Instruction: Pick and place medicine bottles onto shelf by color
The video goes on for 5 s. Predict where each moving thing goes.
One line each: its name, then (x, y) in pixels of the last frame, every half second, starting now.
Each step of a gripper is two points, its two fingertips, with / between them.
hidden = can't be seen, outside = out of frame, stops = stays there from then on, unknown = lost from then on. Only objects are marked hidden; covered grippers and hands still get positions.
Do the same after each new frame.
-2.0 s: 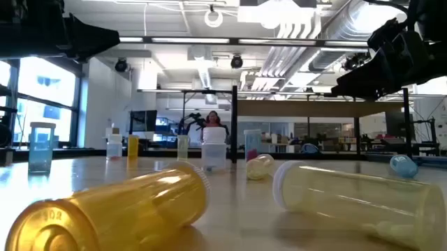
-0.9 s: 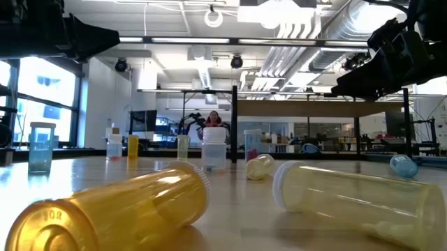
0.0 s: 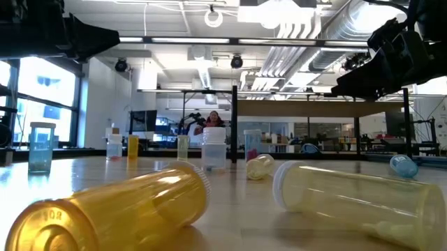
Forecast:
robot's left gripper: (121, 41)/(120, 36) (121, 41)/(120, 36) (121, 41)/(120, 36) (121, 41)/(120, 36) (121, 41)/(120, 36) (124, 57)/(123, 49) (126, 58)/(123, 44) (137, 30)/(133, 13) (167, 30)/(157, 11) (180, 52)/(168, 38) (192, 84)/(183, 77)

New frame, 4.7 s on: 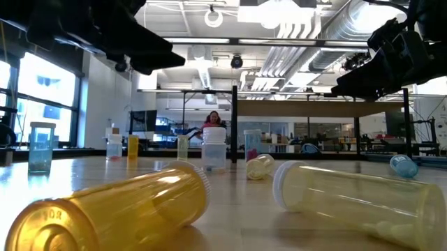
white translucent medicine bottle: (214, 149) (214, 149) (214, 149) (214, 149) (214, 149) (214, 148) (217, 139) (227, 96) (237, 54) (247, 73) (247, 92)
robot's left gripper: (184, 62)/(171, 50) (198, 99)/(193, 96) (222, 116)/(225, 117) (219, 129)/(224, 126) (215, 137)/(219, 135) (216, 136)/(219, 135) (223, 129)/(224, 126) (230, 66)/(233, 62) (237, 43)/(240, 41) (247, 65)/(251, 64) (245, 86)/(250, 85)

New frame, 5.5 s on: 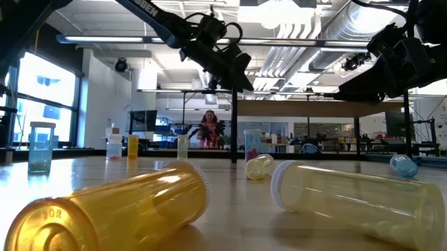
robot's left gripper: (247, 92)/(252, 90) (248, 92)/(253, 90) (247, 89)/(255, 86) (234, 47)/(240, 43) (208, 3)/outside (196, 40)/(198, 31) (187, 68)/(187, 60) (185, 72)/(183, 63) stops
robot's right gripper: (338, 90)/(332, 98) (337, 90)/(332, 98) (337, 90)/(332, 98) (336, 87)/(333, 100) (332, 73)/(329, 88) (326, 40)/(323, 57) (302, 37)/(301, 51) (279, 80)/(278, 89) (258, 97)/(257, 104) (243, 127)/(245, 129) (241, 138)/(243, 139)

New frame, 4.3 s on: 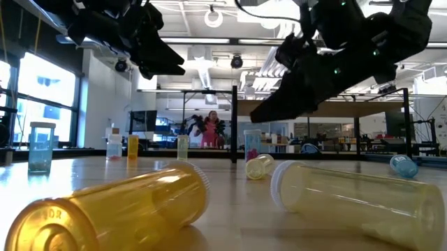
blue bottle with pink pills: (252, 148) (252, 148) (252, 148) (252, 146) (260, 107) (280, 65) (287, 58) (283, 81) (279, 98) stops
robot's right gripper: (249, 118)/(250, 122) (241, 137)/(243, 138) (243, 140)/(244, 140) (243, 139)/(244, 140) (250, 80)/(252, 83) (276, 40)/(280, 42) (286, 45)/(291, 47) (277, 78)/(282, 79) (272, 93)/(277, 93) (273, 93)/(278, 94) (273, 94)/(281, 94)

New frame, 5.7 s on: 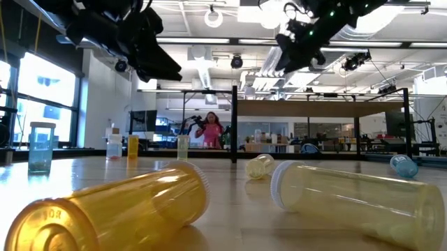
pale yellow medicine bottle: (183, 149) (183, 149) (183, 149) (183, 149) (183, 149) (183, 149) (183, 149) (183, 149) (184, 149) (187, 146) (194, 133)
robot's left gripper: (181, 79)/(180, 71) (172, 102)/(174, 98) (167, 128)/(173, 127) (168, 147)/(176, 149) (177, 149)/(187, 152) (174, 153)/(185, 155) (174, 153)/(185, 155) (177, 152)/(187, 153) (180, 152)/(185, 152) (186, 153)/(189, 153) (191, 139)/(193, 137)
robot's right gripper: (275, 69)/(282, 71) (275, 28)/(280, 35) (274, 19)/(278, 27) stops

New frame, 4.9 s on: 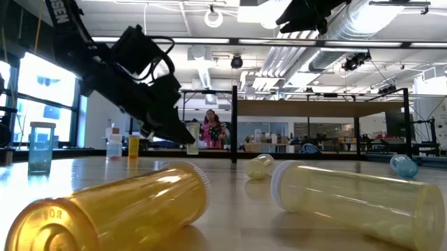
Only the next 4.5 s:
pale yellow medicine bottle: (193, 138) (201, 112) (213, 92) (215, 89) (215, 89) (217, 87) (220, 82) (222, 78) (225, 74) (240, 47)
robot's left gripper: (190, 144)/(193, 143) (199, 119)/(199, 117) (211, 99)/(211, 97) (213, 97)/(213, 95) (213, 97)/(214, 95) (214, 95)/(215, 94) (219, 89)/(219, 87) (219, 89)/(220, 87) (219, 88)/(220, 85) (219, 88)/(221, 84)
robot's right gripper: (276, 23)/(280, 31) (268, 8)/(269, 20) (248, 24)/(249, 35) (224, 47)/(226, 55) (213, 67)/(216, 72) (212, 66)/(214, 72) (211, 65)/(214, 71) (212, 66)/(214, 70) (213, 64)/(215, 68) (230, 34)/(232, 39)

